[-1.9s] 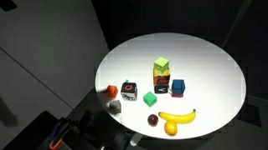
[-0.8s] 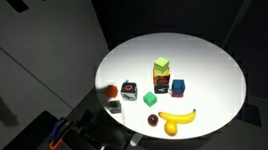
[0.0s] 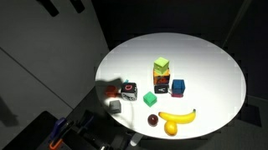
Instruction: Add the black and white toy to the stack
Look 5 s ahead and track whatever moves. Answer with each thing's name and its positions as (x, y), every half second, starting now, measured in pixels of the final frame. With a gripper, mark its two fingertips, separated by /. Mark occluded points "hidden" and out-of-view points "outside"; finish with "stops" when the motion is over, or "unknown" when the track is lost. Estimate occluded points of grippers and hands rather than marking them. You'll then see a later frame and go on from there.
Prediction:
gripper: (82, 13)/(58, 16) (97, 29)/(75, 29) (107, 44)/(85, 42) (113, 51)/(92, 50) (114, 53)/(93, 51) (114, 53)/(93, 51) (116, 60)/(95, 58) (120, 66)/(101, 64) (125, 72)/(107, 71) (129, 74)/(113, 73) (132, 77)/(116, 76)

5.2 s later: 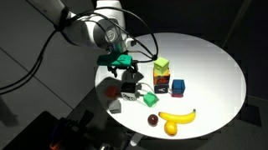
black and white toy cube: (129, 91) (129, 91) (129, 91) (129, 91) (129, 91) (129, 91) (129, 91) (129, 92) (130, 92) (131, 86) (131, 79)
gripper: (132, 78)/(117, 77) (134, 82)/(119, 81) (135, 85)/(120, 84) (136, 87)/(122, 86) (137, 88)/(122, 87) (136, 89)/(122, 87) (136, 90)/(121, 89) (135, 92)/(123, 90) (132, 91)/(126, 91) (132, 84)/(128, 84) (132, 77)/(129, 76)

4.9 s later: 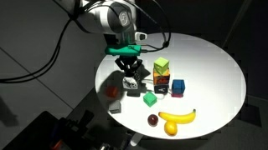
black and white toy cube: (131, 80) (132, 71) (136, 60) (142, 53) (152, 49) (157, 50) (161, 52) stops
gripper: (132, 78)/(129, 78) (133, 67)/(130, 67) (136, 56)/(133, 56) (142, 49)/(138, 49) (151, 46)/(148, 45) (157, 47)/(154, 46) (161, 49)/(158, 48) (160, 51)/(158, 50) (161, 52)/(158, 51) (164, 53)/(156, 50) (168, 52)/(153, 46)

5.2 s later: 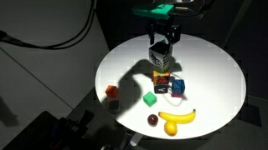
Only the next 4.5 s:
gripper: (169, 51)/(153, 45) (167, 43)/(150, 38) (157, 36)/(139, 32) (143, 35)/(125, 31) (133, 35)/(115, 30) (125, 33)/(107, 27) (121, 27)/(103, 22) (121, 21)/(103, 16) stops

